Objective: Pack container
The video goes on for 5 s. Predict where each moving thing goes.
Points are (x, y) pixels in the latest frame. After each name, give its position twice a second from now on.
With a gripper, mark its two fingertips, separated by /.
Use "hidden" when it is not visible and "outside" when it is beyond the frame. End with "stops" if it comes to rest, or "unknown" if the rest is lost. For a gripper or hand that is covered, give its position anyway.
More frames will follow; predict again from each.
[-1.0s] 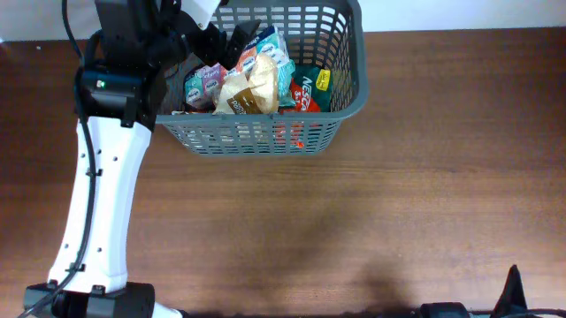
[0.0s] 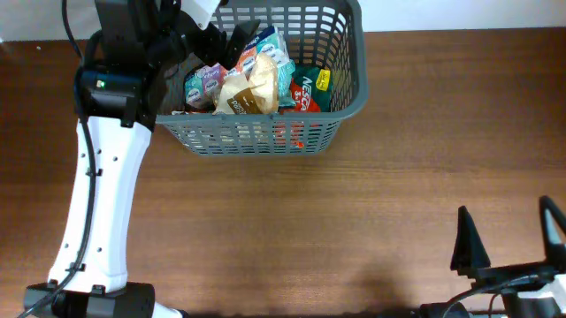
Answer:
robot's left gripper: outside/(257, 22) outside/(257, 22) outside/(257, 22) outside/(257, 22) outside/(257, 22) outside/(257, 22) outside/(256, 34) (180, 56)/(239, 105) (180, 149)/(232, 180) (161, 176)/(213, 191) (149, 193)/(198, 200)
robot's right gripper: (464, 206)/(539, 196) (485, 188)/outside (425, 180)/(486, 170) (396, 191)/(444, 183) (395, 195)/(441, 187) stops

